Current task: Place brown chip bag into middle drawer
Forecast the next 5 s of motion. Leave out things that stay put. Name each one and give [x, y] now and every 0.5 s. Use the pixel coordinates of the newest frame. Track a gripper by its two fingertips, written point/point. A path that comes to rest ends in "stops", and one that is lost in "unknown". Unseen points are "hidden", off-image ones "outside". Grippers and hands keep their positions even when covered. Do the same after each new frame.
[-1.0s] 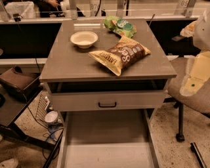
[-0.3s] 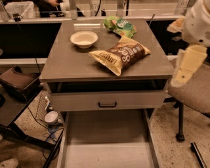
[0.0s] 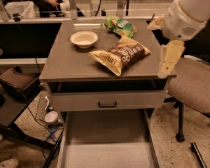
brown chip bag: [120, 55] [120, 55] [120, 55] [120, 55] [120, 55] [119, 55] [119, 54] [120, 53] [120, 52] [130, 52] [136, 55]
robot gripper: [162, 76]/[148, 27] [153, 73]/[138, 29] [146, 74]/[130, 31] [136, 75]/[119, 33] [125, 73]/[109, 35] [120, 70]/[109, 43] [117, 64]/[110, 51] [116, 60]/[111, 53] [116, 54]/[113, 50] [129, 42]/[126, 38] [139, 40]/[136, 35]

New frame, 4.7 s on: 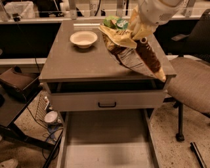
brown chip bag: [133, 52] [138, 57] [134, 70] [127, 87] [119, 104] [114, 128] [114, 132] [114, 138] [115, 142] stops
robot gripper: [133, 38]/[130, 33] [143, 42]/[139, 35] [141, 57]/[137, 50] [133, 79]/[130, 70] [125, 100]/[124, 91] [118, 124]/[117, 116] [117, 129]/[116, 121] [118, 135]/[117, 128] [118, 138]/[117, 132] [119, 139]/[118, 133] [119, 140]/[117, 133]

